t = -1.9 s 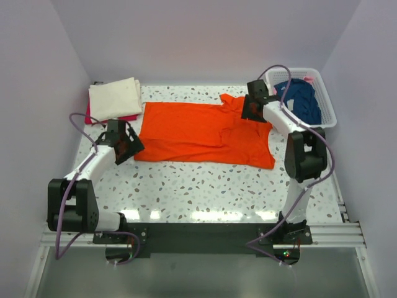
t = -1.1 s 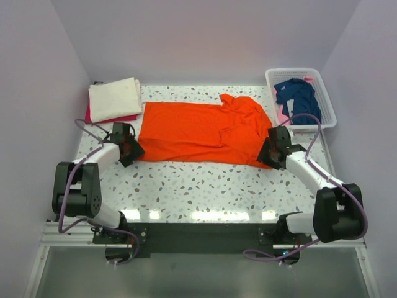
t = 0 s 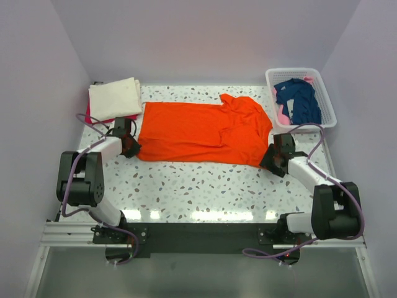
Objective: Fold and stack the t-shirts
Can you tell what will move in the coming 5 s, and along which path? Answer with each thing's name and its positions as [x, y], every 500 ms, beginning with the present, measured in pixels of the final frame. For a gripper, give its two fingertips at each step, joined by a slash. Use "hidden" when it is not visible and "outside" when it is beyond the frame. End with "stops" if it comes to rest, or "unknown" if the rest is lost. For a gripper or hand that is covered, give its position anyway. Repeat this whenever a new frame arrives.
orange t-shirt: [206, 132] [206, 133] [205, 135] [204, 145] [203, 153] stops
robot's left gripper: [137, 153]/[137, 152] [137, 153]/[137, 153] [133, 156]/[133, 156] [128, 167]/[128, 167] [118, 182]/[133, 168] [118, 167]/[134, 156] [125, 164]/[136, 158] [132, 159]/[141, 155] stops
robot's right gripper: [262, 166]/[273, 172] [268, 165]/[268, 165] [273, 165]/[273, 165] [274, 167]/[275, 167] [266, 174]/[279, 183] [256, 159]/[271, 165] [245, 141]/[259, 144] [242, 144]/[254, 145] [240, 139]/[249, 140] [241, 141]/[246, 142] [244, 140]/[244, 140]

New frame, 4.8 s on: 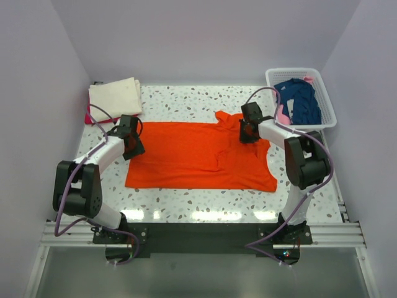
robot's right gripper: [243, 141]/[244, 141] [246, 136]/[246, 136] [245, 137]/[253, 137] [220, 146]/[228, 145] [216, 150]/[223, 148] [217, 152]/[222, 151] [220, 150]/[220, 150] [223, 146]/[224, 146] stops

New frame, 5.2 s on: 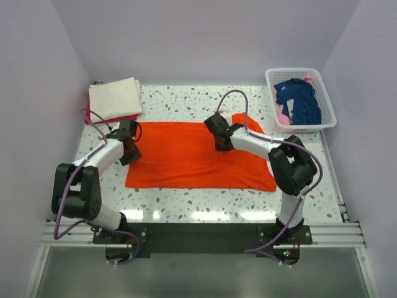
robot's left gripper: [128, 163]/[135, 159] [131, 161]/[131, 161] [130, 161]/[130, 161] [122, 163]/[135, 156] [126, 129]/[138, 124] [135, 126]/[145, 122] [136, 124]/[142, 122] stops
robot's right gripper: [224, 147]/[225, 147] [226, 148]/[227, 148] [229, 149]/[230, 149] [221, 147]/[233, 147] [229, 123]/[244, 125] [223, 117]/[236, 119] [227, 115]/[240, 117] [233, 115]/[246, 117] [237, 113]/[250, 115] [247, 116]/[256, 117] [249, 117]/[254, 118]

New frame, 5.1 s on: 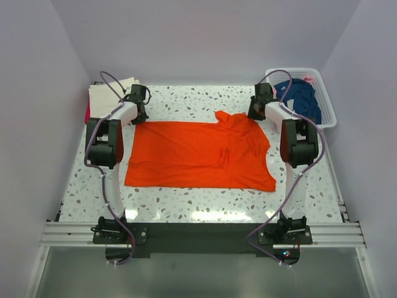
robot's left gripper: [139, 122]/[139, 122] [139, 123]/[139, 123] [138, 121]/[138, 121] [135, 121]/[135, 121] [133, 122]/[133, 122] [134, 124]/[134, 124] [134, 124]/[134, 124] [134, 125]/[134, 125] [134, 124]/[134, 124] [132, 124]/[132, 124] [130, 128]/[130, 128]
robot's right gripper: [250, 117]/[253, 118] [251, 119]/[251, 119] [255, 114]/[255, 114] [258, 114]/[258, 114] [259, 119]/[260, 119] [251, 113]/[258, 115] [250, 114]/[256, 116] [251, 117]/[254, 118] [254, 119]/[254, 119] [258, 117]/[258, 117] [261, 126]/[261, 126]

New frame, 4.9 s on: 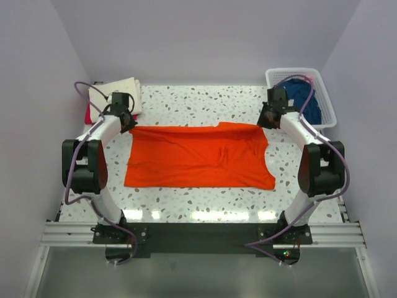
robot's left gripper: [130, 127]/[130, 127] [130, 136]/[130, 136] [127, 139]/[127, 139] [128, 143]/[128, 143] [129, 157]/[129, 157] [121, 156]/[133, 147] [151, 147]/[161, 143] [188, 143]/[199, 141] [209, 139]/[219, 139] [218, 142]/[227, 142] [220, 143]/[229, 143]
robot's right gripper: [261, 125]/[261, 125] [263, 136]/[263, 136] [264, 139]/[264, 139] [264, 147]/[264, 147] [262, 156]/[262, 156] [258, 154]/[267, 158] [247, 136]/[257, 138] [247, 142]/[257, 144] [245, 143]/[252, 145] [248, 142]/[249, 142] [249, 146]/[249, 146]

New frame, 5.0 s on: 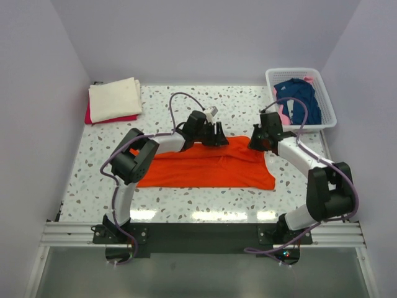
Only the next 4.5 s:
robot's left gripper: [220, 143]/[229, 143] [223, 144]/[230, 144] [225, 149]/[227, 149] [224, 153]/[225, 154] [220, 161]/[222, 162] [221, 154]/[227, 155] [223, 150]/[229, 152] [221, 151]/[228, 153] [224, 153]/[227, 154] [222, 159]/[223, 159]
robot's right gripper: [249, 146]/[249, 146] [250, 151]/[251, 151] [251, 156]/[252, 157] [251, 161]/[254, 162] [248, 153]/[256, 156] [247, 152]/[255, 154] [248, 153]/[252, 154] [249, 151]/[250, 151] [251, 154]/[251, 154] [250, 161]/[251, 161]

